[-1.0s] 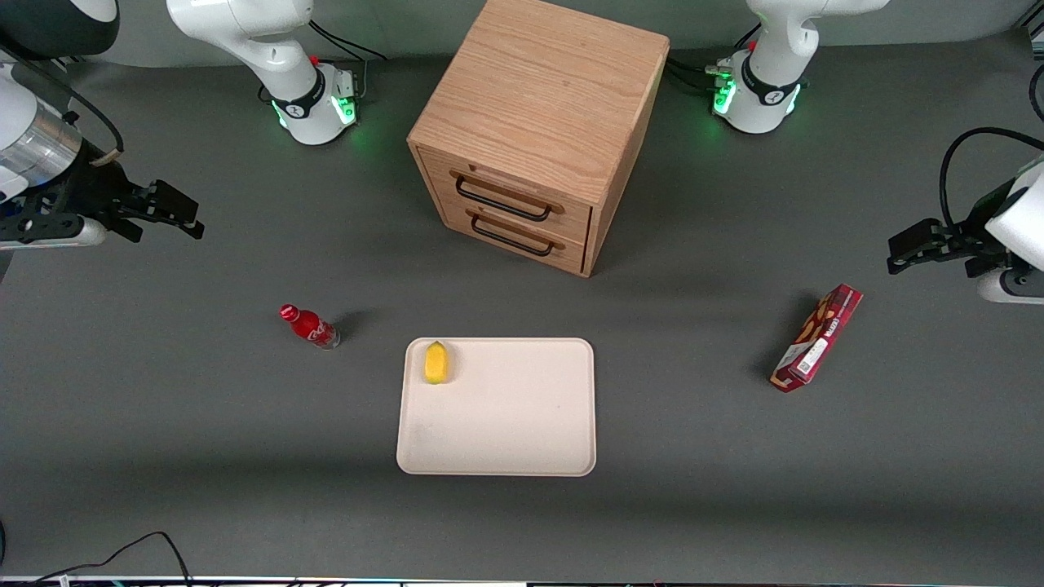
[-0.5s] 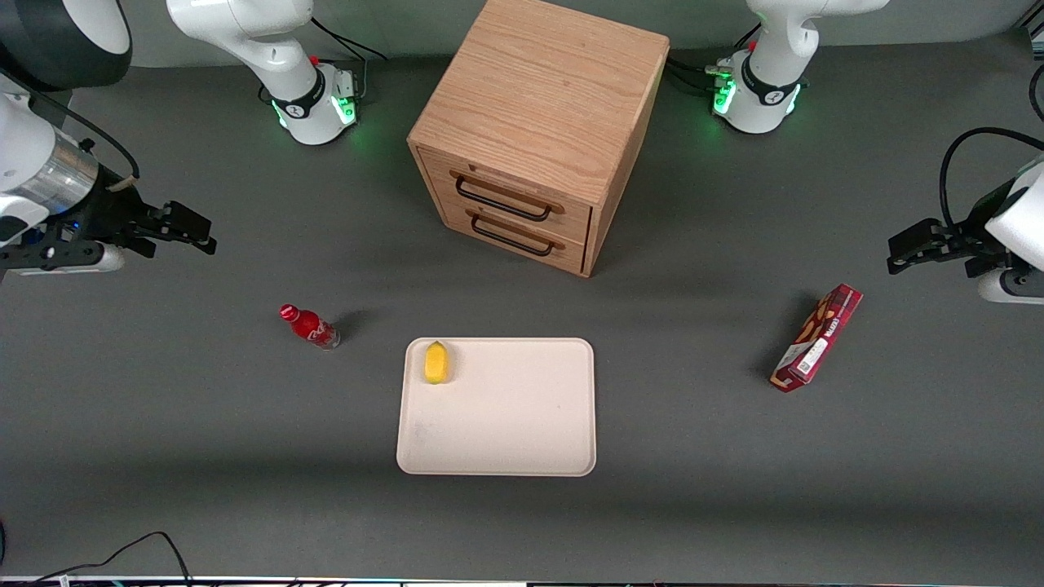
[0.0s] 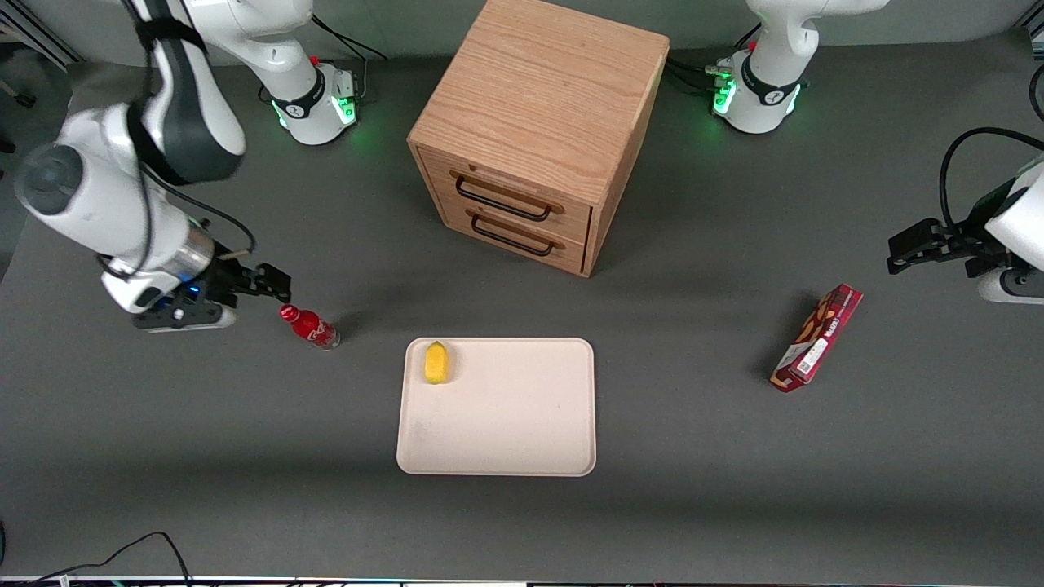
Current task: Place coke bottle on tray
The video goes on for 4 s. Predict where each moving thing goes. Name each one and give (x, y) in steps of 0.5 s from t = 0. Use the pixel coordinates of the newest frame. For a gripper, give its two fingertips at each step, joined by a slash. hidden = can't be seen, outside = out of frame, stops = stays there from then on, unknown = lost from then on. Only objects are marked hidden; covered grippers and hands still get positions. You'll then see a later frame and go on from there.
red coke bottle: (310, 328) (310, 328) (305, 322) (301, 317) (275, 316) (229, 319) (356, 395) (412, 433) (422, 437)
left gripper: (289, 300)/(289, 287) (313, 306)/(315, 293) (302, 303)/(304, 292) (291, 300)/(294, 290) (259, 302)/(262, 292) (210, 309)/(212, 298) (350, 390)/(354, 380) (414, 428)/(419, 418) (424, 435)/(427, 422)

